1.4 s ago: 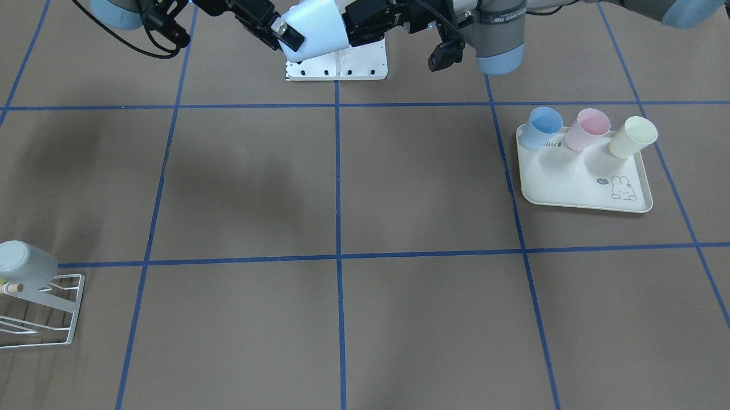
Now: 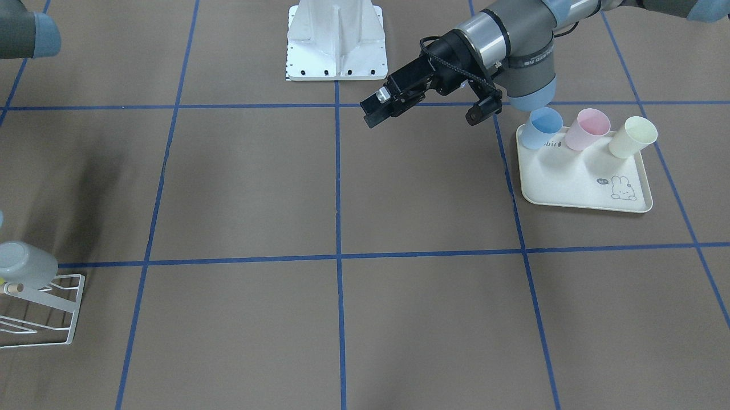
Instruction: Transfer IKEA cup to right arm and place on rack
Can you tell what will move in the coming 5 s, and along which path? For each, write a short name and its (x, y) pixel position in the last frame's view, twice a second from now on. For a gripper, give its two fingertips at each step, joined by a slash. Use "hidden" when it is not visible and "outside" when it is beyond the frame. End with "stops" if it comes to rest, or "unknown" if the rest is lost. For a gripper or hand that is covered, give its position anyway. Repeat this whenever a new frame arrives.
robot's left gripper: (367, 123)/(364, 110) (370, 135)/(367, 124) (370, 138)/(366, 128) (370, 138)/(366, 128) (371, 139)/(367, 128) (421, 171)/(406, 155) (578, 215)/(547, 206) (692, 191)/(649, 185) (698, 143)/(659, 139) (690, 136)/(653, 132) (669, 139)/(636, 133)

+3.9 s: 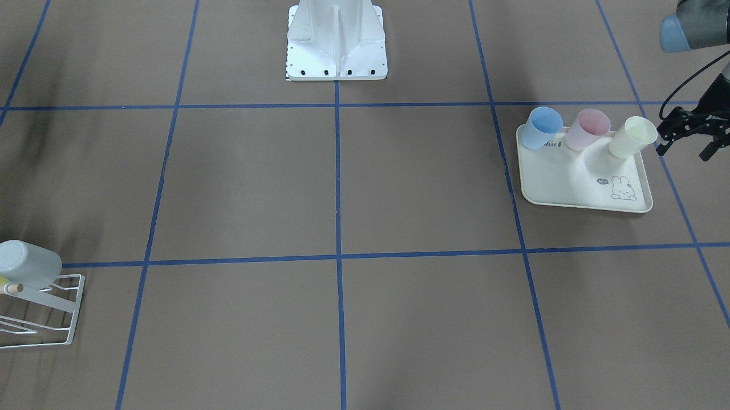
cream white cup: (633, 137) (633, 137) (633, 137) (634, 134) (626, 138) (601, 160) (576, 181) (483, 183) (414, 177) (388, 167) (366, 157)
robot's left gripper: (698, 149)/(659, 144) (693, 136)/(656, 132) (671, 138)/(638, 133) (640, 137)/(634, 136) (666, 136)/(665, 136) (672, 162)/(671, 162) (606, 181)/(605, 181) (493, 184)/(492, 184) (407, 174)/(406, 174) (378, 163)/(377, 163) (373, 157)/(373, 157)
robot's right gripper: outside outside outside outside outside (26, 173)/outside (102, 176)/(80, 192) (184, 181)/(171, 194) (272, 161)/(262, 172) (312, 141)/(303, 153) (322, 137)/(316, 145)

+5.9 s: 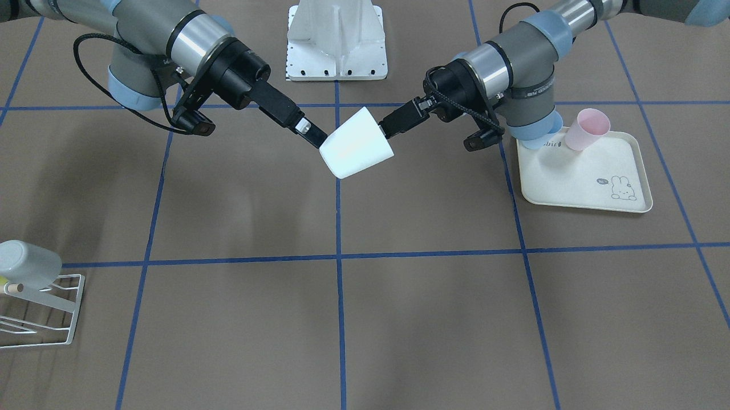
cream white cup: (356, 143) (343, 133) (338, 130) (327, 135) (288, 170) (249, 205) (174, 251) (47, 314) (6, 324) (0, 318) hidden
robot's left gripper: (357, 141)/(357, 141) (347, 133)/(347, 133) (343, 131)/(342, 131) (341, 129)/(341, 129) (349, 132)/(348, 126) (377, 157)/(373, 146) (393, 182)/(385, 172) (402, 195)/(392, 188) stops
robot's right gripper: (322, 144)/(321, 146) (324, 148)/(319, 150) (327, 143)/(322, 146) (329, 144)/(325, 147) (327, 146)/(325, 148) (283, 188)/(275, 191) (167, 272)/(142, 270) (12, 339)/outside outside outside outside

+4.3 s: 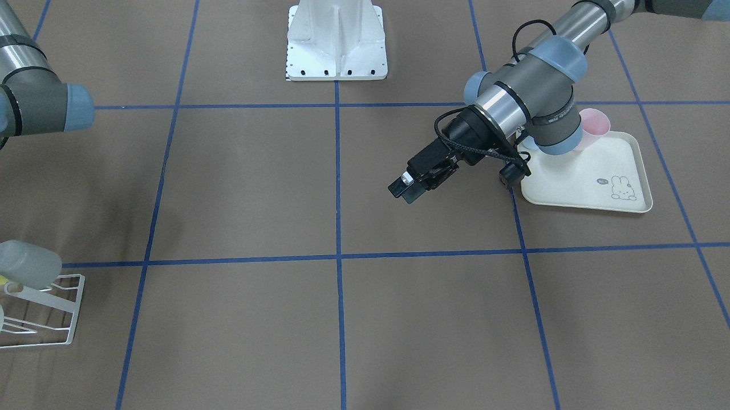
cream white cup: (0, 318) hidden hidden hidden (0, 321) (9, 327) stops
robot's left gripper: (405, 200)/(393, 193) (404, 200)/(392, 193) (404, 200)/(392, 193) (404, 199)/(392, 193) (404, 199)/(392, 192) (440, 208)/(428, 201) (540, 224)/(519, 215) (631, 217)/(599, 211) (657, 183)/(623, 179) (649, 156)/(617, 152) (642, 136)/(609, 133)
robot's right gripper: outside outside outside outside outside outside outside (22, 274)/outside (34, 271)/outside (38, 268)/outside (45, 266)/outside

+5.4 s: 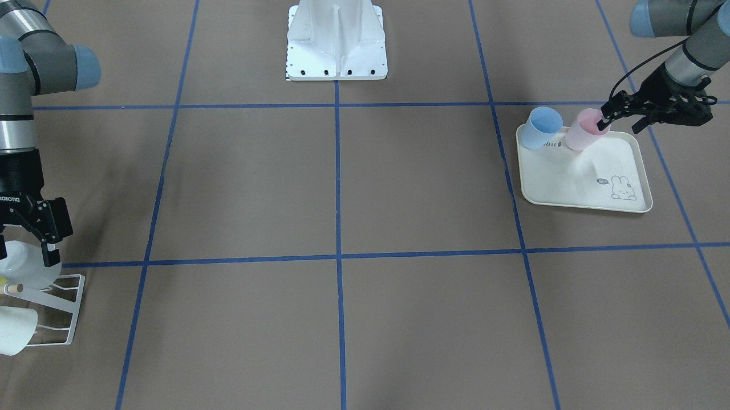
pink cup: (587, 129) (587, 129) (589, 133) (599, 145) (549, 151) (494, 157) (422, 149) (380, 132) (367, 111) (353, 90) (344, 75)
robot's left gripper: (623, 130)/(591, 127) (610, 131)/(593, 129) (616, 128)/(615, 128) (620, 142)/(619, 142) (577, 159)/(576, 159) (474, 154)/(474, 154) (402, 147)/(401, 146) (396, 135)/(396, 135) (373, 107)/(373, 107) (360, 85)/(360, 84) (346, 73)/(346, 73)
robot's right gripper: (48, 265)/outside (48, 265)/outside (54, 264)/(4, 260) (88, 247)/(42, 246) (149, 204)/(111, 210) (194, 141)/(169, 153) (235, 98)/(222, 114) (277, 85)/(269, 104) (298, 68)/(291, 92) (306, 58)/(301, 82) (314, 50)/(308, 76)

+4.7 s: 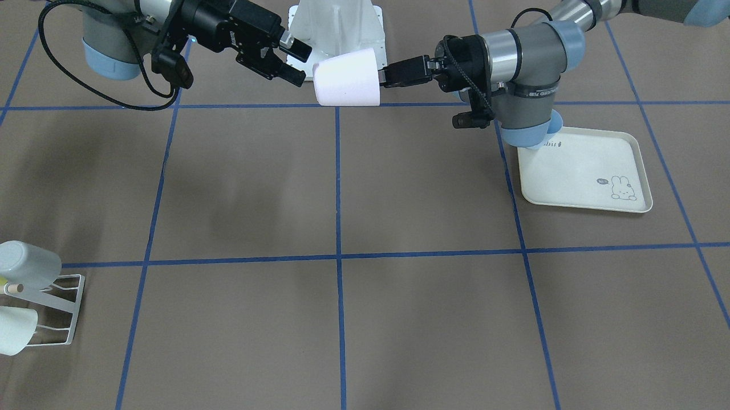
pink cup: (347, 80) (340, 71) (334, 62) (331, 57) (331, 56) (282, 101) (222, 156) (180, 195) hidden hidden hidden
robot's left gripper: (353, 79)/(353, 78) (343, 69)/(343, 69) (341, 63)/(342, 62) (340, 61)/(341, 61) (339, 61)/(340, 60) (347, 71)/(354, 63) (375, 111)/(383, 96) (383, 137)/(387, 123) (387, 155)/(387, 142) (397, 183)/(387, 170) (395, 191)/(382, 179)
robot's right gripper: (311, 54)/(306, 79) (314, 48)/(309, 74) (313, 48)/(310, 73) (316, 51)/(313, 72) (317, 52)/(315, 71) (316, 51)/(314, 70) (255, 110)/(250, 127) (137, 209)/(120, 216) outside outside outside

